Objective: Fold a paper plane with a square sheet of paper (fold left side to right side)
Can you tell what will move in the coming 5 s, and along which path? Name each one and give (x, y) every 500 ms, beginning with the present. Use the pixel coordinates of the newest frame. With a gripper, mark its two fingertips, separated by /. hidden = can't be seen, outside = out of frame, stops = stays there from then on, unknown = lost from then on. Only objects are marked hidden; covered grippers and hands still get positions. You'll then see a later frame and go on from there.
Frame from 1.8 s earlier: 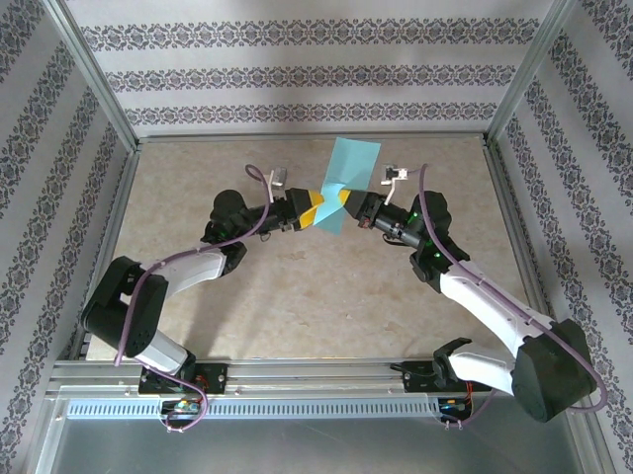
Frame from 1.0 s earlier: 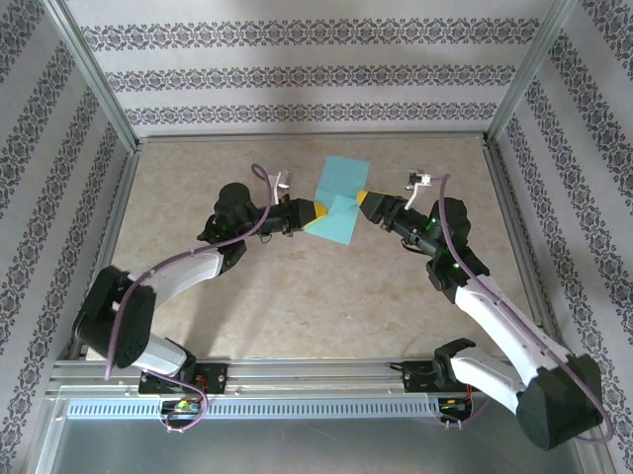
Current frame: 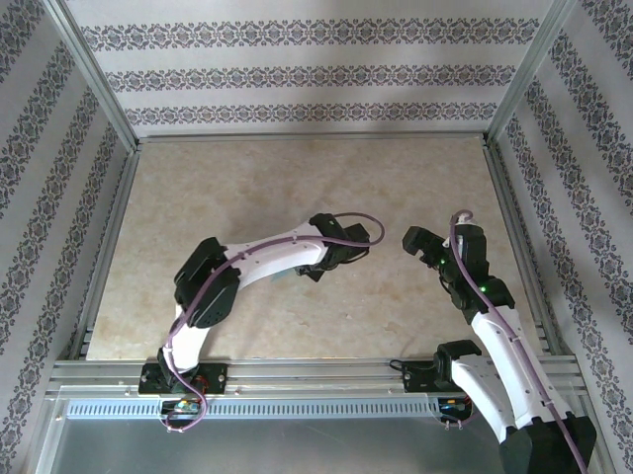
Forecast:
light blue sheet of paper: (297, 261) (306, 267) (313, 273) stops
robot's left gripper: (292, 260)/(293, 260) (309, 280)/(318, 286) (320, 255)/(340, 257) (284, 250)/(299, 243) (286, 251)/(298, 245) (290, 266)/(298, 262) (293, 284)/(299, 281) (295, 282)/(301, 280) (300, 275)/(310, 272) (302, 270)/(310, 268) (305, 272)/(305, 272)
robot's right gripper: (412, 233)/(442, 249) (411, 235)/(440, 250) (392, 248)/(406, 258) (337, 277)/(337, 277) (326, 277)/(327, 277) (326, 278)/(327, 278) (327, 278)/(327, 278) (327, 277)/(328, 278) (327, 277)/(328, 278) (327, 277)/(328, 278) (327, 263)/(336, 264)

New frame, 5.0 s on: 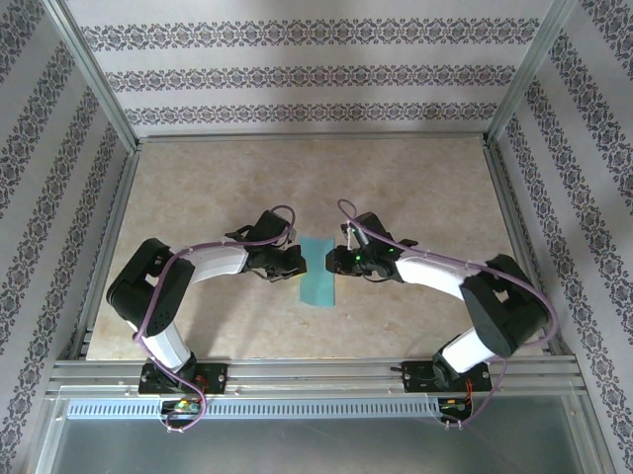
robot's left gripper: (305, 272)/(305, 271) (307, 273)/(307, 273) (307, 273)/(308, 273) (305, 273)/(308, 272) (287, 250)/(294, 248) (312, 260)/(315, 259) (316, 267)/(317, 267) stops
robot's right gripper: (328, 264)/(335, 266) (312, 302)/(334, 286) (302, 310)/(318, 292) (311, 298)/(311, 298) (312, 298)/(313, 298) (312, 302)/(312, 301) (312, 297)/(313, 296) (320, 296)/(321, 296) (325, 292)/(325, 292) stops

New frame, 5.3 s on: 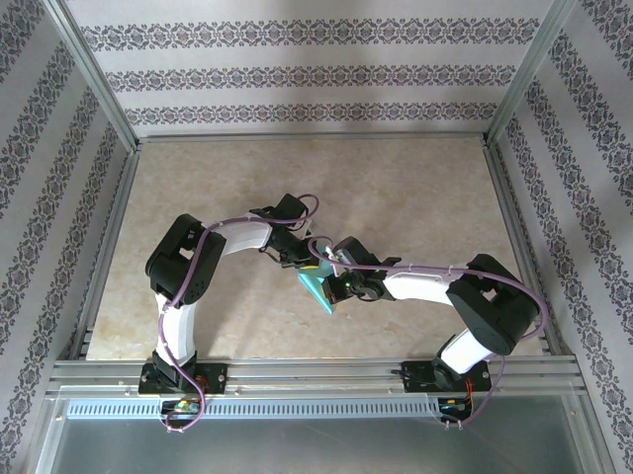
robot's left gripper: (316, 267)/(317, 267) (316, 267)/(317, 267) (316, 267)/(317, 267) (316, 267)/(317, 267) (312, 259)/(316, 258) (288, 261)/(289, 261) (311, 278)/(311, 278) (313, 280)/(313, 280) stops

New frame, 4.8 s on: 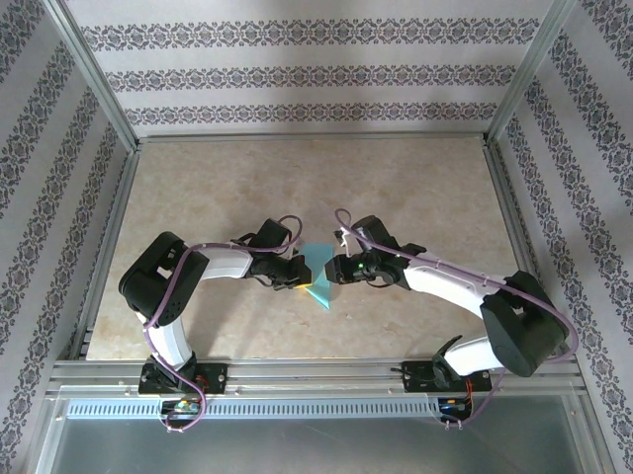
robot's right gripper: (325, 274)/(329, 273) (316, 299)/(316, 300) (316, 304)/(317, 304) (316, 305)/(316, 305) (315, 307)/(315, 307) (314, 309)/(315, 309) (317, 312)/(317, 312) (315, 305)/(316, 305) (319, 298)/(319, 298) stops

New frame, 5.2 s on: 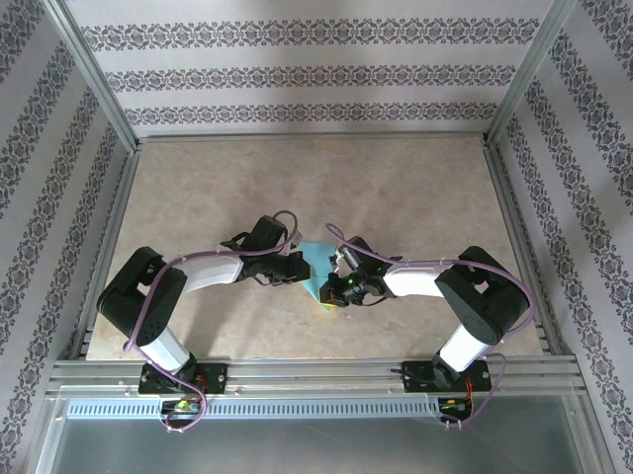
robot's left gripper: (310, 277)/(311, 277) (315, 289)/(315, 289) (315, 288)/(316, 288) (302, 275)/(302, 275) (289, 258)/(289, 258) (320, 275)/(320, 275) stops
robot's right gripper: (321, 302)/(321, 302) (321, 301)/(322, 302) (322, 301)/(323, 301) (323, 300)/(323, 300) (332, 298)/(332, 298) (334, 296)/(335, 296) (335, 296)/(335, 296) (329, 286)/(329, 286) (325, 290)/(326, 290) (326, 293)/(327, 293) (336, 304)/(337, 304)

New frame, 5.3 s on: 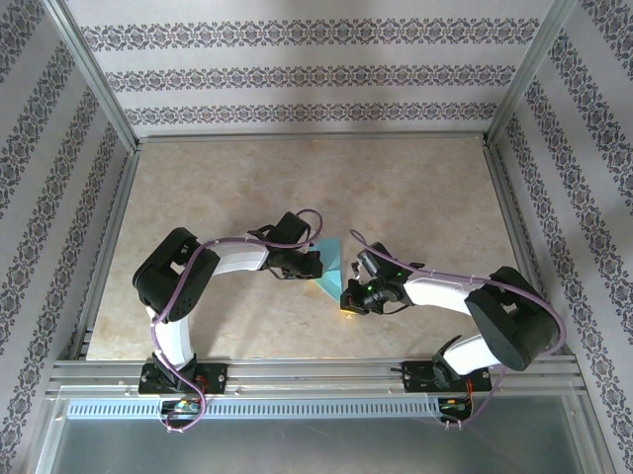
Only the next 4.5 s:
robot's left gripper: (320, 275)/(320, 275) (322, 272)/(327, 271) (293, 252)/(304, 248) (291, 255)/(303, 249) (299, 257)/(310, 249) (312, 253)/(320, 247) (320, 249)/(325, 246) (325, 244)/(330, 241) stops
robot's right gripper: (341, 308)/(342, 308) (349, 287)/(356, 290) (337, 271)/(348, 272) (336, 269)/(336, 269) (342, 266)/(342, 266) (344, 264)/(345, 264) (350, 264)/(362, 264) (340, 285)/(352, 281) (334, 290)/(344, 285) (342, 291)/(347, 289)

